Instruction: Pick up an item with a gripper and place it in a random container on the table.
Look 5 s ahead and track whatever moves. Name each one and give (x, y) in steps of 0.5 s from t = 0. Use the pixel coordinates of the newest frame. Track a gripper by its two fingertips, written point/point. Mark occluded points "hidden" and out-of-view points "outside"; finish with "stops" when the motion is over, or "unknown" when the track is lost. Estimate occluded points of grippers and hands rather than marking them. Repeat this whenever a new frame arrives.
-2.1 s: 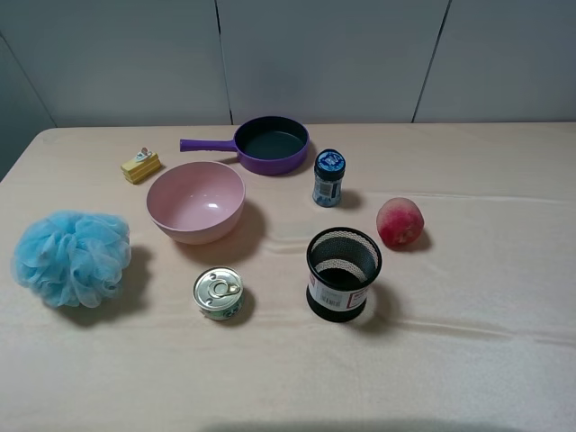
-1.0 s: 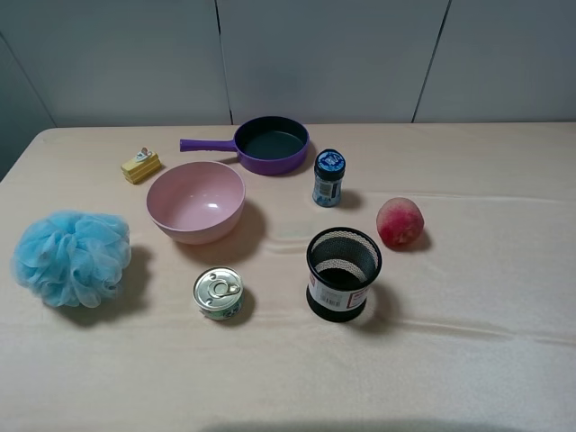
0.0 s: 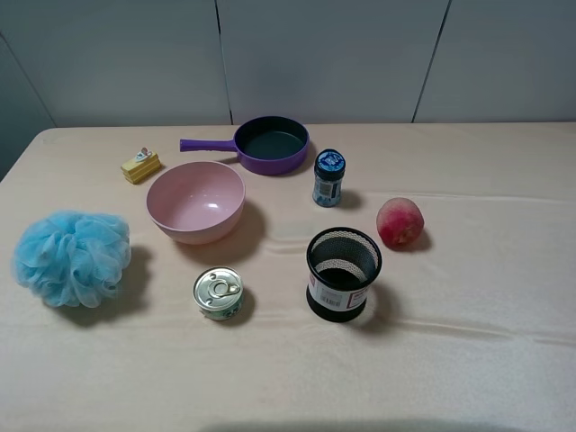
black robot gripper: outside outside outside outside (441, 171)/(506, 130) (342, 200)/(407, 158) (260, 225)/(323, 177) (161, 235)/(227, 184) (63, 245)/(131, 190) (38, 249)/(90, 191) (14, 253)/(50, 193)

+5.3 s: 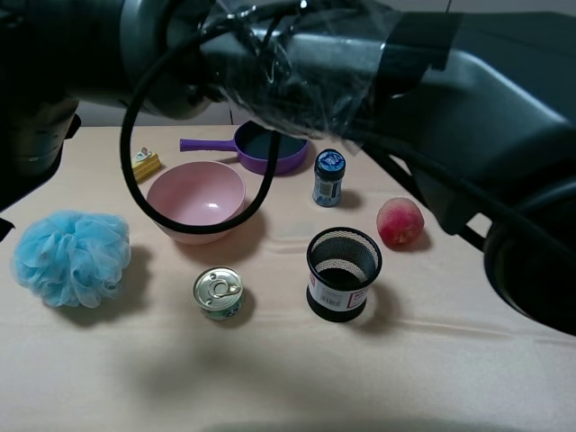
blue bath loofah: (72, 258) (72, 258) (72, 258) (72, 256) (74, 256) (77, 256) (77, 258) (76, 262) (80, 261) (81, 239) (121, 191)
black robot gripper: (0, 256)/(27, 193) (3, 273)/(39, 209) (8, 291)/(56, 226) (15, 308)/(73, 242) (26, 311)/(81, 245) (38, 315)/(90, 248) (42, 315)/(82, 259) (41, 313)/(67, 274) (41, 309)/(69, 270) (32, 281)/(65, 244) (76, 215)/(104, 186)

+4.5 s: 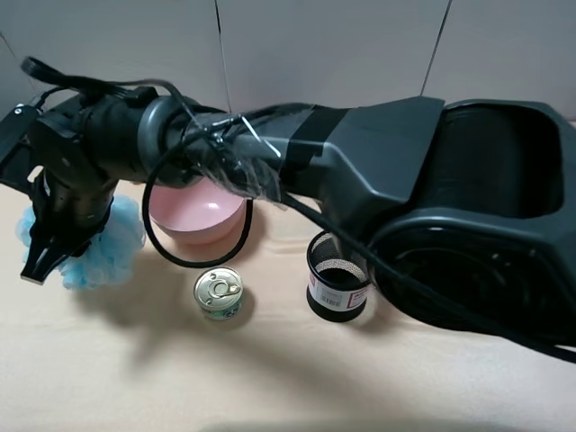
blue bath loofah: (81, 239) (123, 188) (187, 121) (243, 77) (266, 77) (270, 103) (270, 113) (271, 119) stops
black robot gripper: (32, 280)/(65, 243) (79, 212)/(107, 183) (151, 128)/(178, 112) (215, 81)/(240, 69) (239, 82)/(262, 72) (244, 108)/(267, 97) (246, 121)/(268, 109) (247, 128)/(269, 115) (247, 128)/(271, 114) (247, 130)/(290, 101) (247, 130)/(291, 100)

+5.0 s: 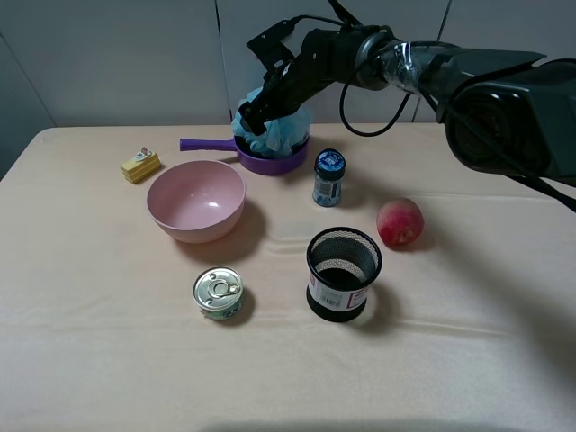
black robot gripper: (247, 130)/(291, 100) (245, 114)/(291, 85) (250, 104)/(296, 74) (262, 106)/(306, 74) (281, 108)/(325, 75) (302, 112)/(349, 79) (348, 124)/(405, 88) (420, 150)/(492, 108) (509, 185)/(574, 140) (574, 214)/(574, 167) outside

